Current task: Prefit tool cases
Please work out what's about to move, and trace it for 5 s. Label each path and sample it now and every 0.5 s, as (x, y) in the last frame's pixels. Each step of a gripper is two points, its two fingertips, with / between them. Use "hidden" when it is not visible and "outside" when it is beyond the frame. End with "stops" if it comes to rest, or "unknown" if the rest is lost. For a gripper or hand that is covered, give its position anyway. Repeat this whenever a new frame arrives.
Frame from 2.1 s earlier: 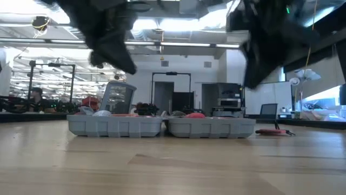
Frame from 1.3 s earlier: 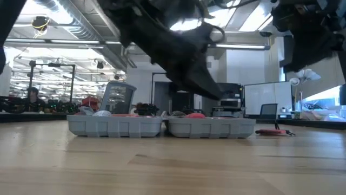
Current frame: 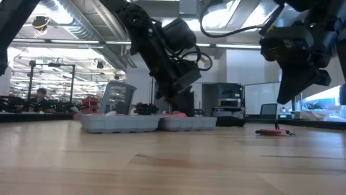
open gray tool case: (147, 123) (147, 123) (148, 123) (148, 123) (150, 123) (153, 124) stops
red hex key set: (275, 132) (275, 132) (275, 132) (275, 132) (278, 133) (283, 136) (287, 139) (254, 138) (257, 139) (260, 141) (262, 143)
robot's left gripper: (190, 116)/(190, 116) (203, 117)/(203, 117) (238, 88)/(238, 88) (273, 108)/(273, 108) (267, 132)/(267, 132) (242, 165)/(242, 165) (274, 146)/(274, 146) (248, 131)/(248, 131) (242, 135)/(242, 135) (243, 140)/(243, 140) (240, 139)/(240, 139)
robot's right gripper: (280, 103)/(280, 103) (286, 100)/(286, 100) (286, 89)/(286, 89) (285, 65)/(285, 65) (285, 65)/(285, 65) (321, 88)/(321, 88) (326, 98)/(326, 98) (299, 78)/(299, 78) (269, 99)/(269, 99) (245, 120)/(245, 120) (245, 129)/(245, 129)

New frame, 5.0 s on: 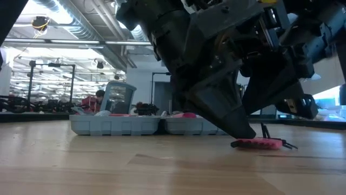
red hex key set: (262, 143) (341, 149) (341, 149) (341, 149) (336, 148) (320, 144) (284, 141) stops
robot's left gripper: (240, 139)/(240, 139) (234, 143)/(234, 143) (221, 115)/(221, 115) (224, 114)/(224, 114) (191, 121)/(191, 121) (204, 102)/(204, 102) (240, 84)/(240, 84) (273, 103)/(273, 103) (273, 94)/(273, 94) (268, 130)/(268, 130) (287, 99)/(287, 99)
robot's right gripper: (245, 129)/(245, 129) (254, 90)/(254, 90) (300, 59)/(300, 59) outside (344, 134)/(344, 134) (296, 134)/(296, 134) (224, 85)/(224, 85) (263, 82)/(263, 82) (270, 102)/(270, 102) (257, 103)/(257, 103) (263, 107)/(263, 107)

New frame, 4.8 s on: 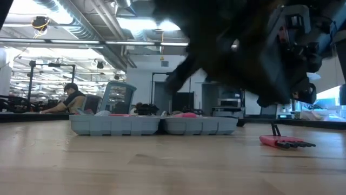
red hex key set: (284, 141) (284, 141) (282, 140) (279, 140) (281, 140) (281, 140) (281, 140) (282, 142) (288, 143) (292, 144) (292, 144)
robot's left gripper: (276, 104)/(276, 104) (278, 120)/(278, 120) (270, 118)/(270, 118) (259, 127)/(259, 127) (266, 128)/(266, 128) (267, 133)/(267, 133) (268, 134)/(268, 134) (268, 134)/(268, 134) (266, 136)/(266, 136) (262, 136)/(262, 136) (262, 137)/(262, 137)
robot's right gripper: (262, 106)/(262, 106) (261, 107)/(261, 107) (259, 106)/(259, 106) (258, 106)/(258, 106) (258, 106)/(258, 106) (264, 100)/(264, 100) (268, 117)/(268, 117) (259, 123)/(259, 123) (269, 131)/(269, 131) (303, 137)/(303, 137) (296, 136)/(296, 136)

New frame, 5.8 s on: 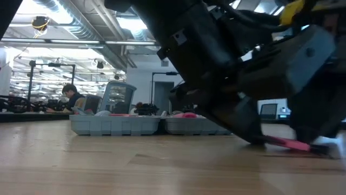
open gray tool case: (154, 125) (154, 125) (154, 125) (154, 125) (154, 125) (152, 125) (151, 124) (151, 124) (145, 123) (138, 122) (136, 122)
red hex key set: (292, 145) (255, 129) (252, 132) (253, 134) (253, 134) (256, 134) (251, 133) stops
robot's left gripper: (251, 140)/(251, 140) (209, 98)/(209, 98) (240, 89)/(240, 89) (255, 101)/(255, 101) (259, 113)/(259, 113) (240, 123)/(240, 123) (237, 122)/(237, 122) (231, 124)/(231, 124) (228, 126)/(228, 126) (166, 115)/(166, 115) (192, 95)/(192, 95)
robot's right gripper: (302, 149)/(302, 149) (256, 119)/(256, 119) (263, 124)/(263, 124) (259, 122)/(259, 122) (263, 123)/(263, 123) (289, 105)/(289, 105) (333, 73)/(333, 73) (303, 61)/(303, 61) (253, 101)/(253, 101) (254, 107)/(254, 107) (252, 126)/(252, 126)

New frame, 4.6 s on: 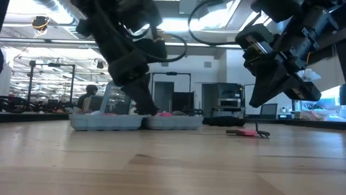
red hex key set: (248, 133) (251, 133) (252, 133) (254, 133) (256, 134) (253, 133) (250, 134) (249, 134) (248, 133) (245, 133) (244, 132)
robot's left gripper: (155, 113)/(155, 113) (198, 98)/(198, 98) (235, 108)/(235, 108) (240, 120)/(240, 120) (241, 131)/(241, 131) (239, 132)/(239, 132) (238, 133)/(238, 133) (235, 137)/(235, 137) (233, 136)/(233, 136) (232, 136)/(232, 136) (230, 138)/(230, 138)
robot's right gripper: (254, 107)/(254, 107) (253, 127)/(253, 127) (256, 123)/(256, 123) (269, 118)/(269, 118) (269, 120)/(269, 120) (256, 119)/(256, 119) (258, 117)/(258, 117) (254, 92)/(254, 93) (300, 100)/(288, 104) (260, 118)/(260, 119) (260, 123)/(260, 125)

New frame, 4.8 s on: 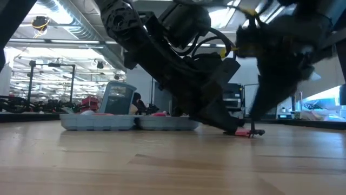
open gray tool case: (130, 122) (132, 122) (136, 122) (141, 122) (141, 122) (141, 122) (140, 122) (139, 122) (139, 122) (142, 122) (143, 122)
red hex key set: (244, 132) (245, 132) (244, 132) (235, 131) (232, 131) (233, 134) (234, 134) (234, 134) (234, 134) (240, 134) (241, 134)
robot's left gripper: (227, 141)/(227, 141) (230, 139)/(230, 139) (236, 138)/(236, 138) (232, 128)/(232, 128) (225, 132)/(225, 132) (222, 142)/(222, 142) (221, 143)/(221, 143) (225, 148)/(225, 148) (228, 146)/(228, 146) (232, 137)/(232, 137) (232, 137)/(232, 137)
robot's right gripper: (251, 114)/(252, 117) (254, 112)/(254, 116) (254, 116)/(254, 118) (259, 116)/(258, 119) (241, 100)/(244, 104) (245, 107)/(245, 108) (241, 126)/(241, 126) (238, 123)/(238, 123) (212, 134)/(212, 134) (230, 96)/(230, 96) (233, 131)/(233, 131)

